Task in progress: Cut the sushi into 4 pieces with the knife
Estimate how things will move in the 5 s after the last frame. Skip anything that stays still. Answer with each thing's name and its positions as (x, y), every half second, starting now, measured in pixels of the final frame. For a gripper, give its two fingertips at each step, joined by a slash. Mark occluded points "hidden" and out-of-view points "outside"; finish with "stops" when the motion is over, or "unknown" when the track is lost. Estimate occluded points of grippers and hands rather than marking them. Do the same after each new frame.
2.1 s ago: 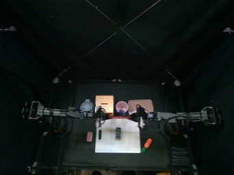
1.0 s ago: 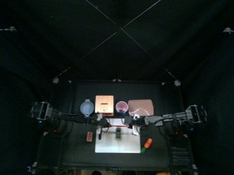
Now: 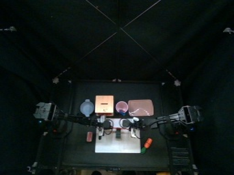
red knife: (120, 128) (120, 130) (119, 131) (120, 132) (120, 130) (120, 127) (120, 130) (120, 133) (120, 134) stops
sushi roll piece: (118, 130) (118, 130) (118, 130) (118, 130) (119, 128) (119, 125) stops
robot's left gripper: (112, 128)/(112, 129) (112, 130)/(111, 131) (111, 131)/(111, 132) (111, 131)/(111, 132) (112, 129)/(112, 131) (112, 125)/(112, 127) (113, 128)/(112, 129) (112, 133)/(112, 134) (112, 133)/(111, 135) (112, 135)/(111, 136) (111, 135)/(111, 137)
robot's right gripper: (131, 130)/(132, 130) (131, 131)/(131, 131) (130, 133)/(130, 132) (131, 133)/(131, 132) (131, 131)/(131, 130) (131, 127)/(131, 126) (130, 130)/(131, 130) (131, 134)/(131, 133) (131, 134)/(131, 134) stops

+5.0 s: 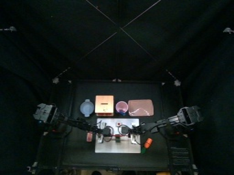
red knife: (120, 136) (120, 136) (120, 137) (120, 135) (120, 131) (120, 131) (120, 134) (120, 137) stops
sushi roll piece: (118, 136) (118, 136) (118, 135) (118, 134) (118, 129) (117, 127) stops
robot's left gripper: (111, 135)/(111, 137) (111, 136)/(111, 138) (111, 136)/(111, 138) (112, 134)/(112, 136) (112, 129)/(112, 130) (113, 126)/(113, 128) (111, 134)/(111, 135) (111, 138)/(111, 139) stops
robot's right gripper: (130, 136)/(130, 135) (130, 136)/(130, 135) (131, 137)/(131, 136) (131, 135)/(131, 134) (130, 131)/(130, 130) (130, 129)/(130, 128) (129, 136)/(129, 135) (130, 138)/(130, 137) stops

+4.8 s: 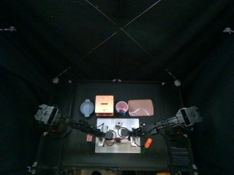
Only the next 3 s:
red knife: (120, 139) (120, 139) (120, 139) (120, 138) (120, 135) (120, 133) (120, 136)
sushi roll piece: (118, 138) (118, 138) (118, 138) (118, 136) (118, 133) stops
robot's left gripper: (112, 139)/(111, 140) (111, 139)/(111, 141) (111, 139)/(110, 141) (111, 139)/(111, 140) (112, 133)/(112, 134) (112, 132)/(112, 134) (113, 134)/(111, 139)
robot's right gripper: (130, 139)/(130, 138) (130, 138)/(130, 138) (130, 139)/(131, 138) (131, 139)/(131, 138) (131, 134)/(131, 134) (130, 134)/(130, 133) (130, 136)/(130, 136)

